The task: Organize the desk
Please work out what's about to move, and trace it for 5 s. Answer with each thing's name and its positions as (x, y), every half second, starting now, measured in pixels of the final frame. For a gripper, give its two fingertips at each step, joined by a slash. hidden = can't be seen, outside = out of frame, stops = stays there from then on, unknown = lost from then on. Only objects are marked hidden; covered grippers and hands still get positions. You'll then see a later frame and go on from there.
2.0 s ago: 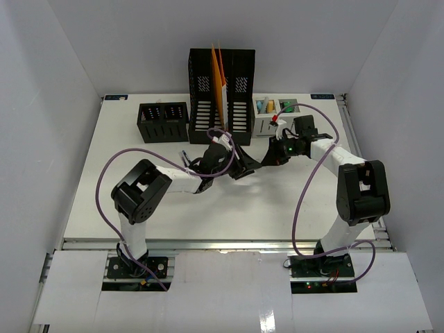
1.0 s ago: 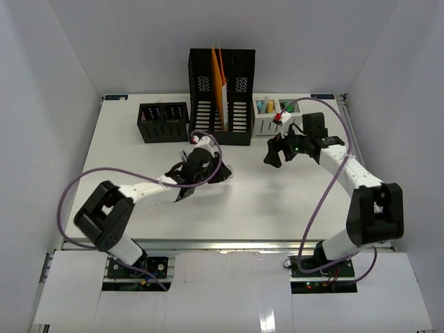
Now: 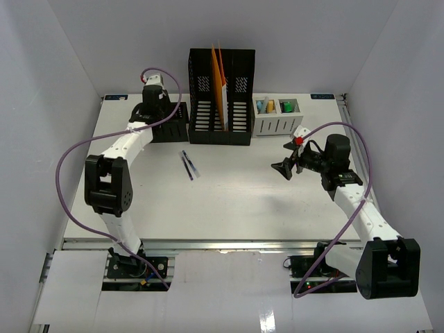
dark blue pen: (187, 167) (187, 167) (187, 167) (187, 167) (187, 167) (183, 169) (176, 172) hidden hidden hidden hidden
robot's left gripper: (168, 111)/(172, 110) (166, 115)/(180, 111) (164, 130)/(165, 130) (172, 167)/(181, 162) (180, 172)/(190, 168) (180, 168)/(187, 165) (179, 169)/(181, 169) (155, 125)/(157, 125) (146, 97)/(148, 97) (142, 105)/(153, 103) (154, 106)/(166, 104)

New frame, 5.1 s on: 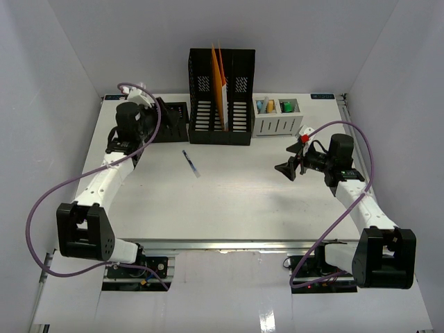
blue pen with translucent cap: (191, 164) (191, 164) (191, 163) (194, 160) (195, 161) (195, 161) (191, 163) (174, 142) (151, 95) (144, 85) hidden
robot's left gripper: (164, 119)/(178, 115) (178, 169)/(195, 158) (182, 169)/(191, 163) (185, 163)/(193, 158) (187, 163)/(197, 158) (193, 157)/(196, 156) (185, 166)/(187, 166) (173, 136)/(175, 135) (151, 89)/(153, 88) (145, 86)/(146, 86) (148, 99)/(151, 99)

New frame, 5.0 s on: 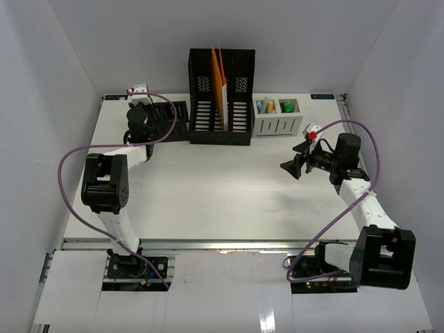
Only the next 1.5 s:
robot's left gripper: (148, 99)/(151, 99) (140, 98)/(160, 97) (166, 142)/(183, 151) (162, 157)/(180, 169)
robot's right gripper: (280, 164)/(292, 148) (285, 162)/(298, 147) (303, 159)/(321, 149) (317, 162)/(339, 159)

